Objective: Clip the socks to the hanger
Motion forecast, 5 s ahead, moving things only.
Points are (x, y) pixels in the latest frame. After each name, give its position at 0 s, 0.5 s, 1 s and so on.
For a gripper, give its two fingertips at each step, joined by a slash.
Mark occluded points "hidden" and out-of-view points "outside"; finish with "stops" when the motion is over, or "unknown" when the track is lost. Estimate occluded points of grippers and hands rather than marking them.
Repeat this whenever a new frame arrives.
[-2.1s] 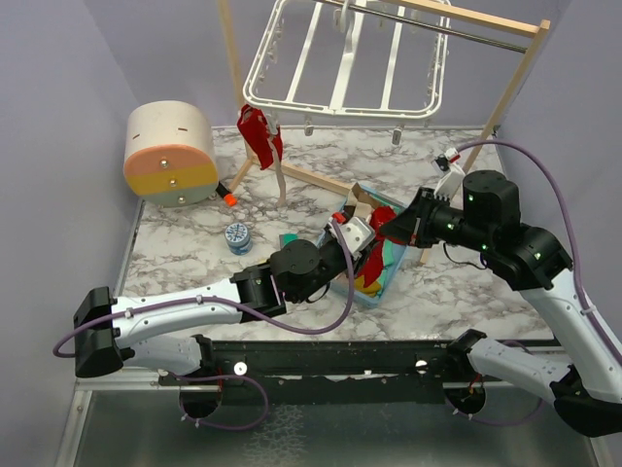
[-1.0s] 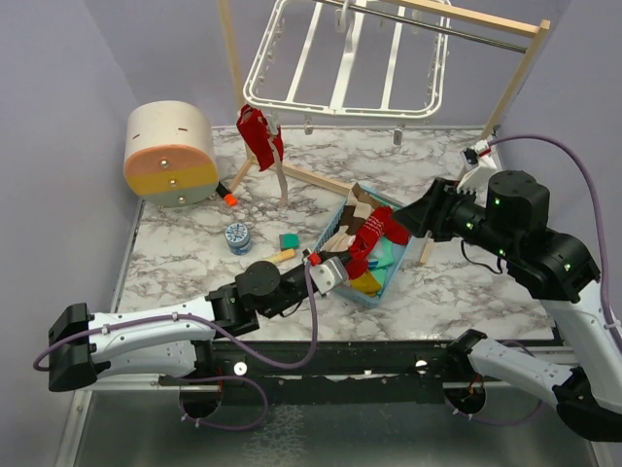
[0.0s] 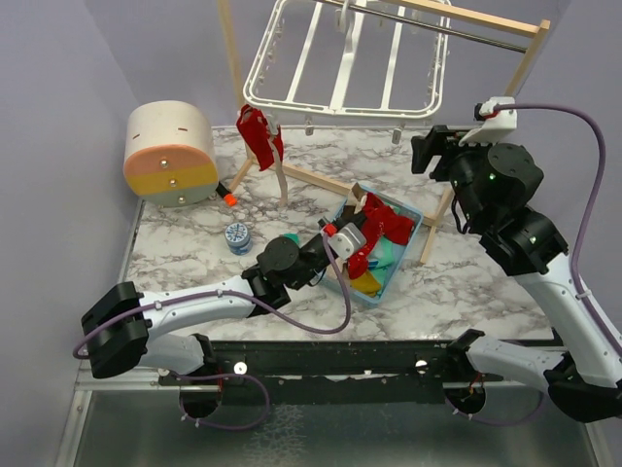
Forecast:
beige sock: (280, 173) (280, 173) (280, 173) (282, 175) (284, 177) (281, 175) (278, 172) (273, 167) (270, 164) (273, 165) (275, 169)
robot's right gripper: (416, 136)/(451, 136) (417, 128)/(453, 129) (418, 120)/(452, 121) (416, 113)/(448, 113) (416, 113)/(449, 112) (441, 113)/(476, 113) (427, 142)/(460, 135) (422, 134)/(450, 126) (419, 122)/(448, 112) (417, 113)/(443, 105) (423, 107)/(434, 104)

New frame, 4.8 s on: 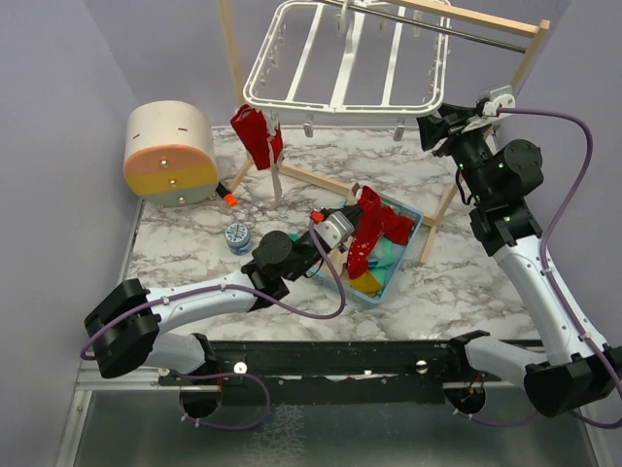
beige sock: (274, 169) (276, 169) (276, 171) (270, 163) (275, 163) (274, 161) (275, 162) (276, 165) (279, 171) (284, 177) (284, 179)
robot's right gripper: (419, 109)/(438, 103) (427, 104)/(432, 102) (419, 108)/(439, 102) (422, 107)/(444, 101) (416, 107)/(445, 100) (416, 115)/(450, 107) (413, 125)/(443, 116) (390, 135)/(420, 126) (403, 130)/(437, 125) (418, 124)/(453, 122) (439, 122)/(471, 121)

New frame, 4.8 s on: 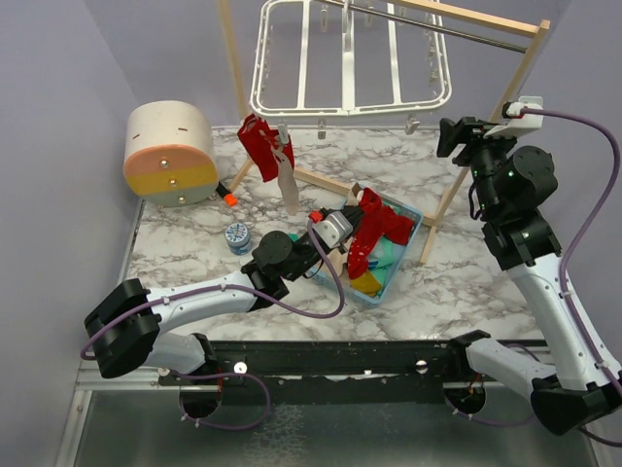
red sock with white trim: (264, 146) (261, 140) (258, 135) (255, 131) (255, 129) (255, 128) (257, 128) (258, 127) (258, 129) (257, 132) (260, 125)
beige sock: (287, 181) (281, 177) (276, 172) (272, 168) (270, 165) (270, 163) (270, 165) (272, 163) (272, 163) (271, 165) (270, 157)
robot's right gripper: (443, 119)/(475, 120) (431, 120)/(463, 118) (424, 111)/(453, 109) (419, 109)/(447, 106) (413, 110)/(443, 106) (405, 112)/(437, 107) (407, 105)/(435, 99) (413, 103)/(429, 100) (416, 103)/(421, 102) (412, 104)/(424, 102) (405, 109)/(432, 104)

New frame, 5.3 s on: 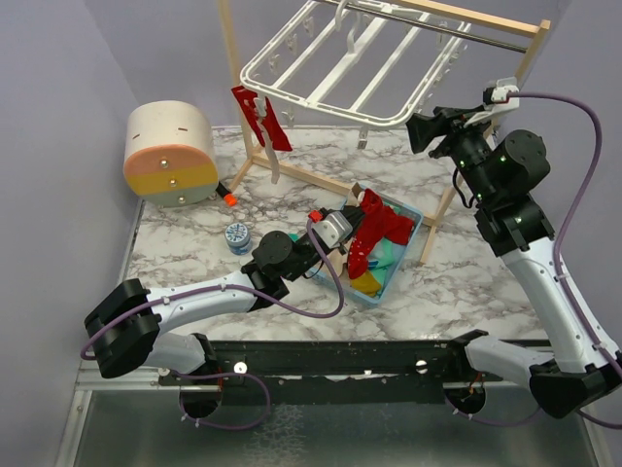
red sock with white trim: (261, 121) (259, 124) (259, 130) (263, 140) (269, 147) (268, 146) (262, 140) stops
beige sock: (270, 153) (273, 159) (277, 165) (285, 176) (293, 182) (291, 182) (285, 176) (279, 171) stops
robot's right gripper: (406, 113)/(433, 108) (420, 133)/(451, 124) (428, 139)/(463, 134) (434, 133)/(464, 132) (433, 123)/(462, 124) (430, 121)/(458, 121) (427, 113)/(456, 114) (421, 114)/(450, 114) (419, 114)/(448, 114) (416, 115)/(446, 113) (419, 105)/(447, 103)

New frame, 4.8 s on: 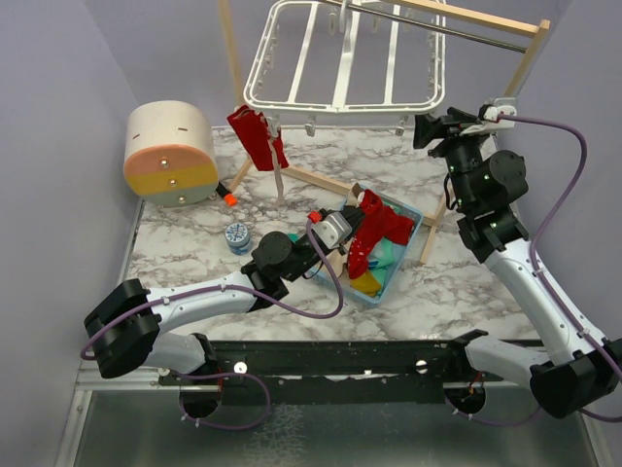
red sock: (371, 212) (371, 212) (371, 212) (371, 212) (371, 212) (371, 212) (371, 212) (371, 212) (371, 212) (371, 212) (383, 206)
robot's right gripper: (418, 108)/(448, 107) (421, 104)/(443, 103) (430, 99)/(439, 99) (433, 96)/(436, 95) (419, 101)/(445, 98) (422, 100)/(445, 98) (423, 100)/(437, 99) (417, 101)/(442, 99) (420, 100)/(441, 99) (428, 95)/(438, 94) (427, 89)/(436, 89)

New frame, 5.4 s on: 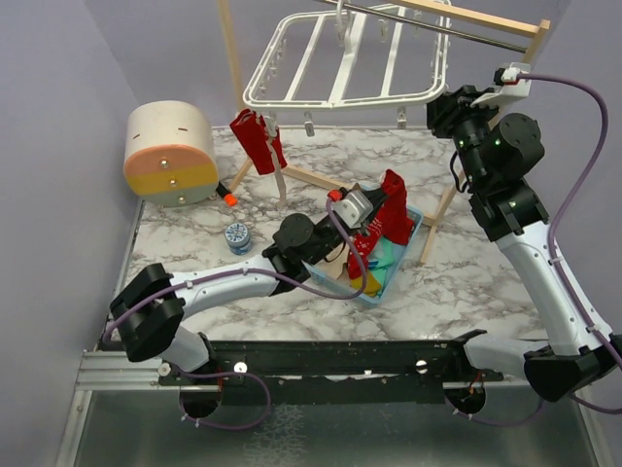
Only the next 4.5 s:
white clip hanger: (350, 58) (347, 58) (345, 57) (341, 55) stops
red sock with white trim: (258, 141) (258, 140) (257, 141) (251, 133) (251, 134) (252, 135) (251, 133) stops
red sock: (394, 200) (415, 176) (413, 161) (418, 158) (414, 160) (409, 163) stops
robot's left gripper: (391, 189)/(391, 189) (414, 162)/(414, 162) (415, 147)/(415, 147) (422, 139)/(422, 139) (416, 144)/(416, 144) (413, 138)/(413, 138) (412, 138)/(412, 138) (413, 137)/(413, 137) (414, 132)/(414, 132) (413, 139)/(413, 139)
robot's right gripper: (430, 90)/(438, 91) (431, 94)/(439, 95) (429, 97)/(437, 98) (427, 103)/(435, 104) (427, 104)/(435, 104) (425, 106)/(434, 107) (424, 108)/(432, 109) (424, 109)/(432, 110) (424, 110)/(432, 110) (415, 113)/(435, 114)

